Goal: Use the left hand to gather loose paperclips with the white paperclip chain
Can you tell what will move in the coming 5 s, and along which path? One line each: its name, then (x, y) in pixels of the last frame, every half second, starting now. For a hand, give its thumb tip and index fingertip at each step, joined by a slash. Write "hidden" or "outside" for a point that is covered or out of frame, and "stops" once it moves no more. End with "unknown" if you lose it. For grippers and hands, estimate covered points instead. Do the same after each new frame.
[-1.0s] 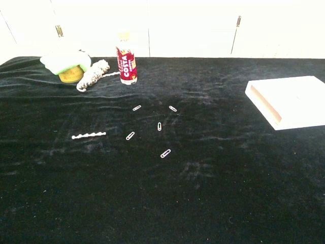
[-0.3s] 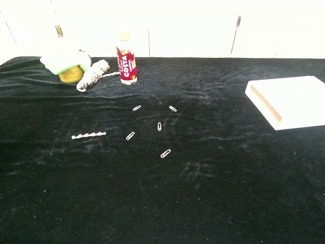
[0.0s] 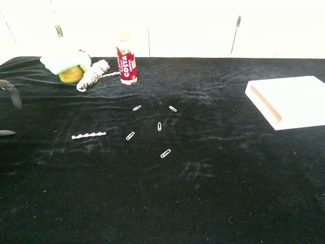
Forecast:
white beaded paperclip chain: (89, 135) (89, 135) (89, 135) (89, 135) (89, 135) (91, 128) (116, 118) (150, 124) (152, 125) (146, 123) (150, 127)
silver paperclip: (130, 136) (130, 136) (130, 136) (130, 136) (130, 136) (130, 136) (130, 136) (130, 136) (130, 136) (131, 135) (139, 135)
left robot hand: (16, 133)/(20, 108) (97, 136)/(95, 126) (105, 133)/(103, 125) (100, 135)/(98, 128) (100, 136)/(96, 131) (103, 127)/(97, 123) (128, 116)/(121, 112) (161, 123)/(155, 119) (163, 123)/(157, 120) (157, 121)/(151, 118) (162, 125)/(156, 122)

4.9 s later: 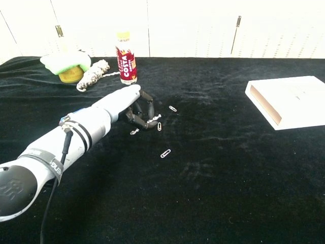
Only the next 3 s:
white beaded paperclip chain: (146, 125) (167, 139) (180, 142) (166, 128) (117, 115) (92, 113) (99, 121)
silver paperclip: (135, 132) (155, 147) (167, 149) (153, 135) (105, 122) (81, 118) (88, 123)
silver paperclip: (166, 154) (166, 154) (167, 150) (152, 137) (104, 123) (79, 117) (84, 120)
left robot hand: (157, 123)/(151, 119) (180, 137)/(173, 132) (193, 141)/(186, 136) (180, 127)/(173, 122) (130, 114)/(124, 109) (92, 111)/(92, 88) (80, 119)/(88, 67)

